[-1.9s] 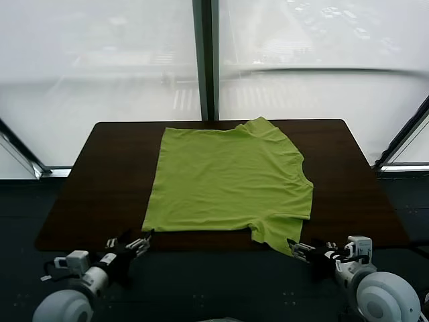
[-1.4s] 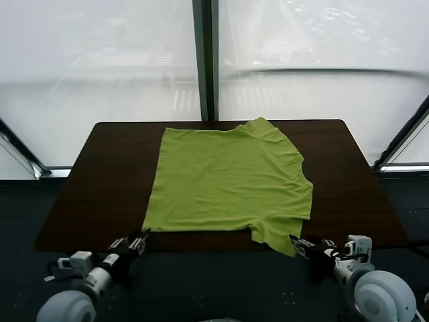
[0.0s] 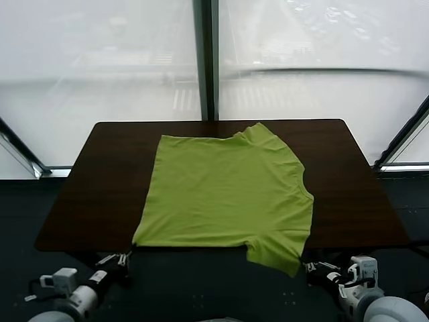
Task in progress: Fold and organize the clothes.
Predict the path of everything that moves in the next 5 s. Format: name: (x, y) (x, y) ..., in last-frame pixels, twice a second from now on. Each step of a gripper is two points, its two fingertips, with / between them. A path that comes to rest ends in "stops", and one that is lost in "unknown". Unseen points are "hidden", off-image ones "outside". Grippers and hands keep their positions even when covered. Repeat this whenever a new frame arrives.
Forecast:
green T-shirt: (229, 196) (229, 190) (230, 180) (230, 171) stops
robot's left gripper: (136, 239)/(138, 239) (134, 227)/(136, 226) (141, 198)/(144, 197) (145, 181)/(147, 180) (144, 175)/(146, 174) (142, 167)/(145, 167) (132, 171)/(153, 168) (140, 189)/(162, 186) (139, 196)/(159, 192) (141, 197)/(155, 194) (144, 198)/(147, 198)
robot's right gripper: (300, 256)/(297, 256) (300, 212)/(298, 212) (304, 187)/(302, 187) (295, 171)/(293, 171) (288, 171)/(286, 170) (288, 172)/(283, 171) (307, 182)/(284, 183) (314, 196)/(290, 201) (307, 203)/(292, 206) (304, 204)/(302, 205) (308, 206)/(306, 206)

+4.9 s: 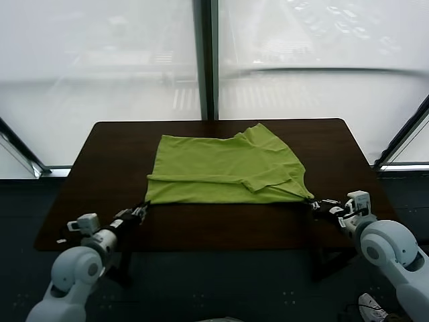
green T-shirt: (229, 168) (226, 176) (225, 179) (224, 182) (223, 186) stops
robot's left gripper: (141, 199)/(148, 197) (140, 201)/(142, 201) (137, 212)/(139, 212) (121, 222)/(146, 220) (109, 190)/(133, 186) (125, 151)/(145, 145) (141, 143)/(159, 138) (149, 148)/(167, 144) (153, 148)/(163, 146) (156, 149)/(160, 148) (157, 149)/(161, 149)
robot's right gripper: (307, 205)/(305, 205) (312, 215)/(310, 216) (310, 223)/(306, 224) (323, 200)/(298, 205) (311, 149)/(288, 151) (288, 140)/(268, 140) (284, 144)/(264, 145) (280, 147)/(261, 147) (271, 147)/(267, 147) (272, 144)/(267, 145) (278, 148)/(262, 149)

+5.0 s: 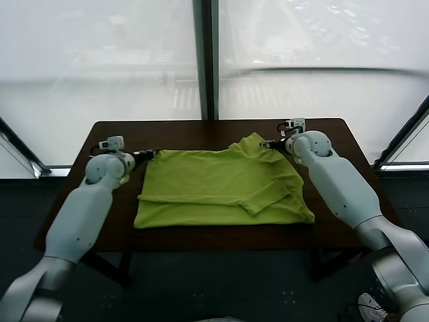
green T-shirt: (223, 186) (223, 186) (223, 185) (223, 185) (223, 185) (223, 191) (223, 197) stops
robot's left gripper: (157, 149)/(161, 149) (157, 150)/(161, 149) (158, 149)/(161, 148) (153, 142)/(156, 142) (146, 141)/(150, 140) (142, 155)/(146, 154) (142, 167)/(146, 166) (137, 179)/(141, 179) (138, 192)/(142, 191) (132, 200)/(143, 198) (121, 196)/(143, 192)
robot's right gripper: (278, 148)/(262, 149) (270, 150)/(268, 150) (271, 144)/(269, 144) (274, 138)/(273, 138) (280, 140)/(278, 140) (286, 156)/(284, 156) (287, 181)/(285, 181) (291, 189)/(289, 190) (293, 196)/(291, 196) (294, 196)/(286, 200) (306, 175)/(284, 183)

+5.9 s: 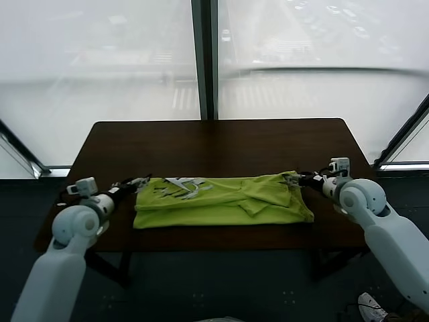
green T-shirt: (223, 201) (223, 201) (222, 199) (221, 197) (221, 197) (221, 197) (221, 197) (221, 197) (221, 197) (216, 197) (187, 196)
robot's left gripper: (130, 175)/(150, 169) (136, 178)/(153, 173) (145, 177)/(149, 176) (141, 172)/(145, 171) (128, 169)/(149, 164) (123, 176)/(139, 170) (127, 191)/(144, 186) (138, 197)/(155, 193) (145, 199)/(162, 195) (151, 197)/(153, 196) (121, 186)/(123, 186)
robot's right gripper: (303, 177)/(282, 179) (298, 176)/(285, 177) (293, 176)/(291, 176) (292, 175)/(290, 175) (304, 154)/(282, 159) (335, 166)/(308, 177) (348, 177)/(319, 185) (348, 179)/(319, 188) (346, 180)/(317, 187) (346, 177)/(316, 184) (338, 173)/(310, 179)

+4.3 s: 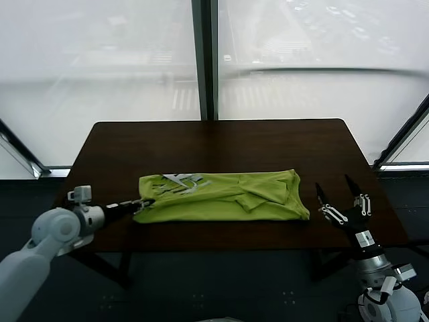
green T-shirt: (221, 197) (207, 197) (158, 195) (172, 194) (183, 193) (193, 192) stops
robot's left gripper: (150, 199)/(158, 198) (138, 191)/(141, 190) (88, 185)/(90, 184) (123, 178)/(126, 178) (173, 173)/(176, 172) (201, 175)/(203, 175) (206, 180)/(208, 180) (212, 190)/(228, 184) (236, 197)/(256, 190) (210, 163)/(232, 159) (173, 157)/(196, 154)
robot's right gripper: (346, 178)/(316, 186) (342, 175)/(313, 181) (332, 170)/(304, 176) (338, 171)/(309, 176) (349, 180)/(318, 183) (353, 183)/(321, 185) (349, 184)/(317, 186) (338, 186)/(308, 189) (325, 183)/(296, 188) (275, 193)/(250, 208) (237, 202)/(217, 224)

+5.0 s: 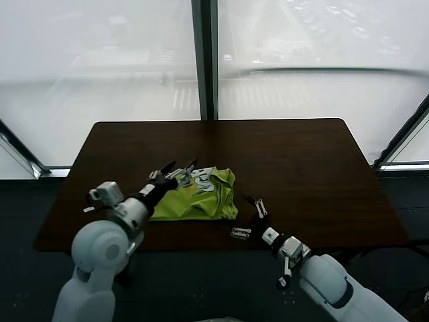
robot's left gripper: (173, 157)/(196, 154) (168, 161)/(190, 156) (169, 163)/(192, 158) (170, 164)/(192, 160) (171, 167)/(193, 162) (171, 169)/(193, 164) (169, 171)/(191, 166) (166, 173)/(188, 168) (167, 174)/(189, 169) (165, 178)/(187, 174) (155, 179)/(178, 176)
robot's right gripper: (237, 202)/(217, 224) (223, 213)/(210, 227) (217, 218)/(208, 227) (214, 218)/(210, 223) (227, 212)/(225, 214) (234, 211)/(230, 215) (248, 176)/(227, 193) (225, 174)/(206, 190) (246, 168)/(223, 178) (266, 164)/(243, 174) (269, 190)/(245, 197)

